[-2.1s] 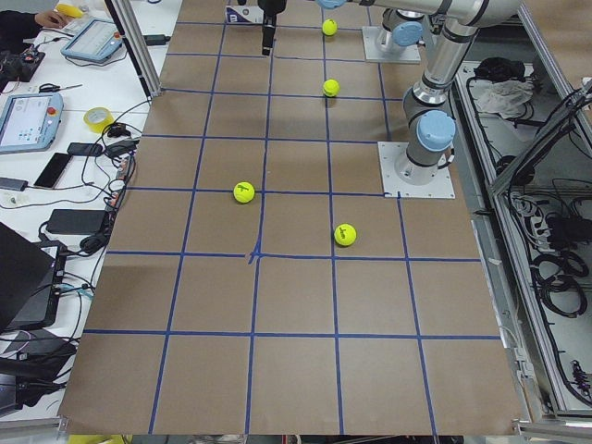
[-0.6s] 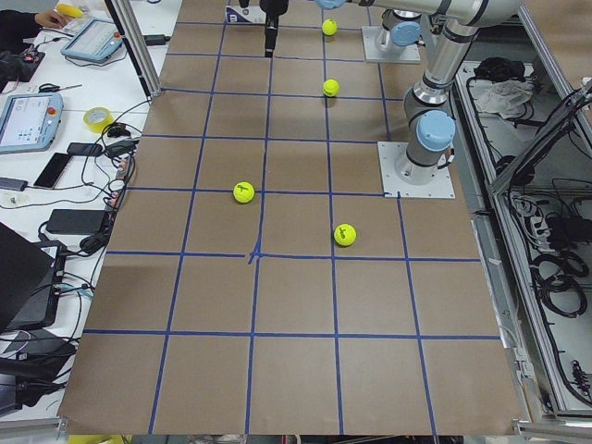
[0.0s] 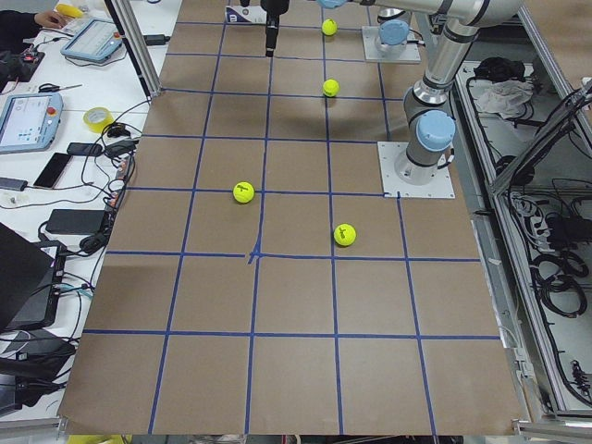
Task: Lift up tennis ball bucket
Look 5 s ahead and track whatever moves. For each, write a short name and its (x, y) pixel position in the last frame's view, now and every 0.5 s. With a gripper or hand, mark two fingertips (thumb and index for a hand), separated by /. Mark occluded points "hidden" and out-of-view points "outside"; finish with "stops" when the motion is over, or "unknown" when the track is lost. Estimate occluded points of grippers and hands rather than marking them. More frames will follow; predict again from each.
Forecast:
clear tennis ball can with white and blue label: (247, 15) (247, 15) (247, 15) (247, 15) (246, 15) (243, 14) (241, 14) (244, 39) (251, 64) (261, 87) (270, 107)
robot's right gripper: outside (244, 11)/(248, 0) (246, 20)/(249, 10) (247, 24)/(249, 15) (248, 24)/(249, 16) (245, 17)/(245, 10) (243, 25)/(237, 19) (252, 51)/(240, 46) (260, 75)/(245, 73) (272, 102)/(256, 102) (279, 108)/(262, 108)

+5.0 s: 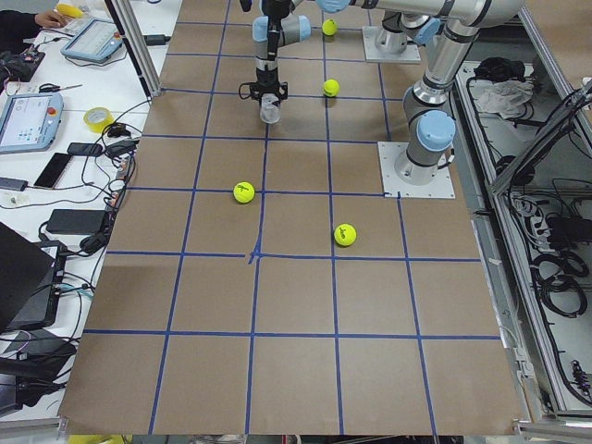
robot's left gripper: (271, 61)/(272, 42) (271, 61)/(271, 41) (270, 61)/(271, 41) (269, 61)/(270, 42) (267, 56)/(268, 34) (259, 62)/(261, 38) (255, 99)/(255, 74) (250, 124)/(249, 99) (257, 137)/(255, 114) (266, 136)/(262, 113) (265, 121)/(262, 100)
robot's right gripper: (279, 109)/(263, 109) (277, 107)/(259, 107) (280, 110)/(260, 110) (281, 98)/(260, 98) (276, 57)/(256, 55) (272, 18)/(258, 13) (267, 2)/outside outside outside outside outside

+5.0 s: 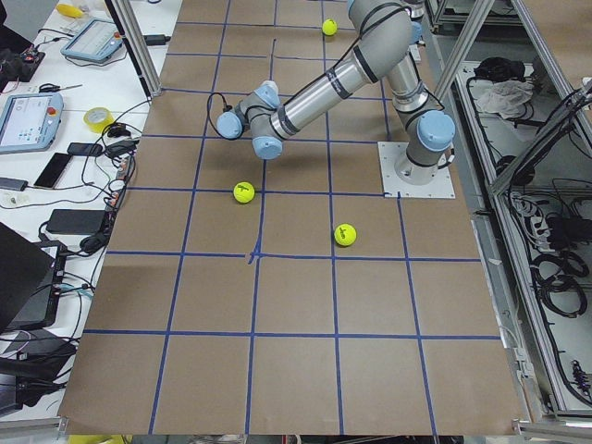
clear tennis ball can with white and blue label: (267, 105) hidden hidden hidden (229, 95) stops
person's hand: outside outside outside outside outside outside (6, 57)/(14, 58) (20, 45)/(27, 43) (41, 26)/(46, 20) (57, 10)/(61, 3) (53, 11)/(58, 6)
robot's left gripper: (266, 122)/(262, 100) (265, 114)/(263, 104) (257, 92)/(257, 92) (237, 55)/(237, 55) (229, 73)/(229, 73) (234, 79)/(234, 79) (236, 83)/(236, 83) (234, 79)/(237, 65) (237, 61)/(242, 45) (265, 49)/(269, 33) (271, 65)/(274, 47)

